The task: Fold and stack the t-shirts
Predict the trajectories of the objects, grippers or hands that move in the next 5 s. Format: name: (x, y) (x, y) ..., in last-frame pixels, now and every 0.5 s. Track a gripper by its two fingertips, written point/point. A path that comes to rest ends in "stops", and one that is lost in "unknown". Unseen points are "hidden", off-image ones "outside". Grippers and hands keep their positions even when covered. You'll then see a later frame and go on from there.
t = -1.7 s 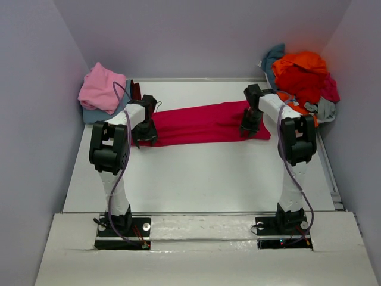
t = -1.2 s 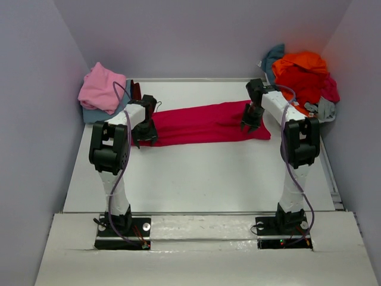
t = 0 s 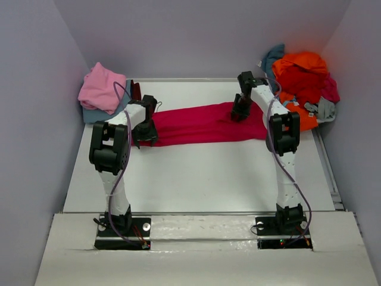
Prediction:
robot's left gripper: (139, 148)/(151, 146) (139, 148)/(151, 146) (140, 148)/(152, 146) (141, 148)/(153, 146) (141, 140)/(153, 139) (141, 136)/(153, 134) (141, 138)/(153, 137) (136, 132)/(147, 131) (127, 138)/(138, 135) (128, 137)/(139, 134) (127, 136)/(138, 131)
robot's right gripper: (231, 119)/(236, 121) (223, 113)/(229, 115) (216, 106)/(222, 108) (219, 110)/(226, 111) (230, 131)/(232, 132) (230, 131)/(232, 132) (230, 131)/(232, 132) (231, 133)/(232, 134) stops

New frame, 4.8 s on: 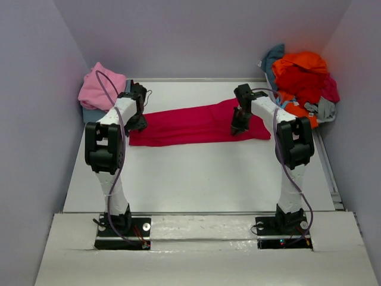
robot's left gripper: (127, 136)/(139, 132) (129, 136)/(140, 131) (132, 135)/(139, 132) (134, 133)/(135, 133) (133, 133)/(133, 133) (131, 127)/(131, 126) (130, 126)/(133, 124) (123, 134)/(137, 129) (120, 125)/(134, 118) (128, 136)/(142, 129) (129, 140)/(142, 133)
robot's right gripper: (231, 134)/(233, 135) (231, 135)/(233, 136) (232, 136)/(233, 136) (232, 136)/(233, 137) (232, 137)/(233, 137) (232, 137)/(234, 138) (232, 137)/(233, 138) (232, 138)/(233, 138) (231, 135)/(233, 135) (227, 127)/(229, 127) (218, 124)/(220, 125)

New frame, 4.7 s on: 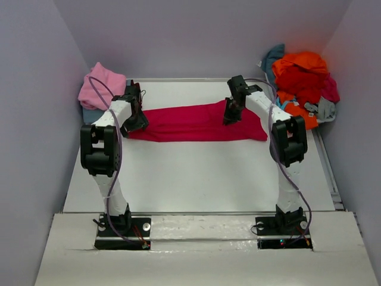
crimson t-shirt: (199, 122) (199, 122) (199, 122) (199, 122) (199, 122) (199, 123) (197, 126) (193, 129) (190, 133) stops
robot's left gripper: (129, 137)/(143, 130) (128, 141)/(142, 134) (128, 149)/(142, 142) (125, 144)/(139, 138) (127, 140)/(140, 134) (128, 144)/(141, 137) (130, 154)/(144, 147) (133, 168)/(148, 162) (126, 167)/(142, 161) (137, 146)/(151, 143) (141, 141)/(156, 140)
robot's right gripper: (223, 124)/(224, 124) (216, 124)/(218, 124) (203, 125)/(205, 126) (203, 131)/(204, 131) (204, 131)/(205, 132) (202, 127)/(204, 128) (200, 127)/(201, 127) (201, 127)/(202, 128) (204, 128)/(206, 128) (215, 130)/(217, 131) (219, 134)/(221, 134)

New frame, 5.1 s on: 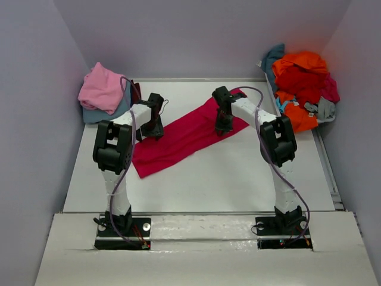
crimson t-shirt: (190, 133) (189, 136) (188, 141) (190, 147) (194, 149) (196, 150) (196, 150) (196, 150) (195, 150) (194, 150) (198, 152)
robot's left gripper: (141, 142)/(156, 140) (141, 151)/(156, 148) (140, 167)/(155, 164) (136, 178)/(152, 175) (142, 154)/(158, 154) (155, 152)/(170, 154) (165, 171)/(180, 176) (162, 179)/(177, 184) (160, 186)/(174, 191) (166, 187)/(180, 193) (185, 190)/(198, 198)
robot's right gripper: (219, 134)/(221, 135) (220, 128)/(222, 129) (217, 124)/(220, 125) (218, 129)/(221, 130) (226, 140)/(230, 141) (227, 124)/(231, 125) (230, 129)/(233, 130) (230, 130)/(233, 131) (227, 129)/(231, 131) (220, 122)/(224, 123) (217, 121)/(222, 122)

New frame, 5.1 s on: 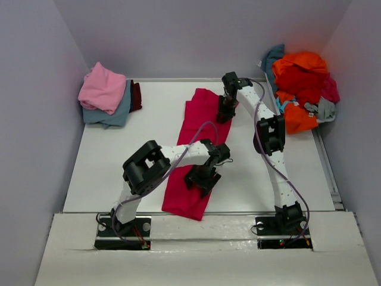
robot's left gripper: (190, 189)/(202, 197) (205, 183)/(217, 192) (198, 179)/(211, 188) (196, 178)/(209, 187) (195, 178)/(207, 187) (194, 179)/(206, 187) (193, 178)/(205, 187) (191, 170)/(205, 178) (188, 158)/(202, 163) (173, 143)/(188, 145) (174, 146)/(189, 148)
robot's right gripper: (217, 121)/(222, 122) (218, 122)/(222, 123) (217, 118)/(225, 120) (219, 117)/(228, 119) (221, 124)/(230, 127) (219, 125)/(228, 128) (217, 118)/(226, 120) (219, 115)/(229, 117) (221, 118)/(231, 120) (221, 139)/(233, 140) (216, 164)/(226, 164)

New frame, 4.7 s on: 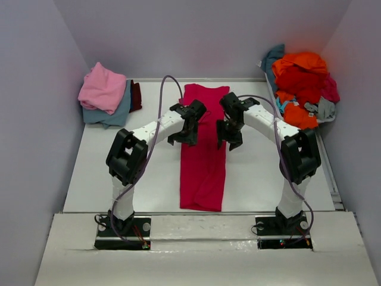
robot's left gripper: (174, 144)/(188, 146) (175, 148)/(189, 149) (176, 145)/(190, 148) (172, 149)/(186, 151) (171, 149)/(185, 151) stops
robot's right gripper: (218, 149)/(229, 150) (216, 169)/(226, 169) (209, 187)/(219, 186) (208, 211)/(218, 209) (210, 210)/(218, 208) (210, 209)/(218, 207) (212, 208)/(217, 207) (214, 209)/(220, 208) (217, 208)/(217, 208) (221, 208)/(221, 208) (227, 211)/(227, 211)

